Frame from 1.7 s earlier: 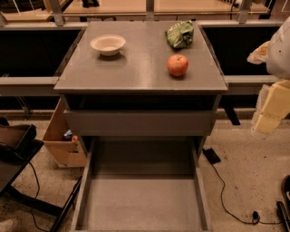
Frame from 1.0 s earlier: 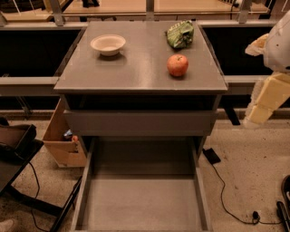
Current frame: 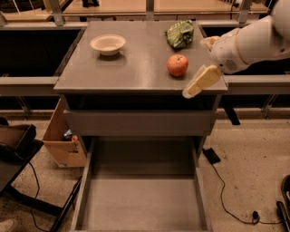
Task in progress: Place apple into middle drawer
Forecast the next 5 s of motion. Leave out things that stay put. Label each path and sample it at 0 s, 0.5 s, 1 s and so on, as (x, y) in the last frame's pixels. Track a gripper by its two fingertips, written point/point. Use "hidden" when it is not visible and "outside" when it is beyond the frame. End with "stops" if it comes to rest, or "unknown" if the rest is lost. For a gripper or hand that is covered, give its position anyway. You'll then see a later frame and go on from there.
red apple: (178, 65) (178, 65) (178, 65) (178, 65) (178, 65) (178, 65) (178, 65) (177, 65) (176, 62) (179, 54) (191, 41)
yellow-fingered robot gripper: (185, 95)/(201, 43) (188, 79)/(214, 29) (188, 72)/(217, 23) (176, 74)/(206, 31) (166, 75)/(195, 40) (159, 75)/(187, 47) (158, 72)/(183, 50) (162, 67)/(174, 55) (162, 63)/(173, 51) (163, 56)/(178, 42) (173, 44)/(193, 25)

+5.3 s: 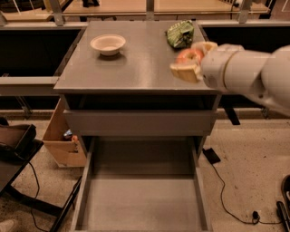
red apple: (190, 63) (202, 104) (208, 123) (192, 144) (175, 165) (157, 179) (146, 185) (143, 186) (142, 187) stops
yellow-fingered robot gripper: (171, 67)/(192, 46) (184, 107)/(203, 89) (191, 125)/(209, 108) (176, 146)/(193, 130) (160, 166)/(177, 153) (144, 182)/(158, 167) (135, 190)/(148, 174) (133, 193)/(144, 176) (132, 193)/(142, 176) stops

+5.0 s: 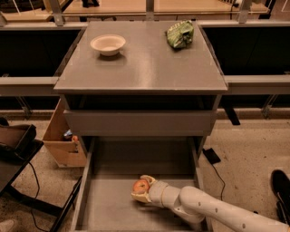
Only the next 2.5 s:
yellow-fingered robot gripper: (131, 194)/(141, 177) (130, 196)/(141, 177) (129, 200)/(144, 173) (129, 204)/(149, 168) (130, 211)/(151, 167) (118, 227)/(144, 180)

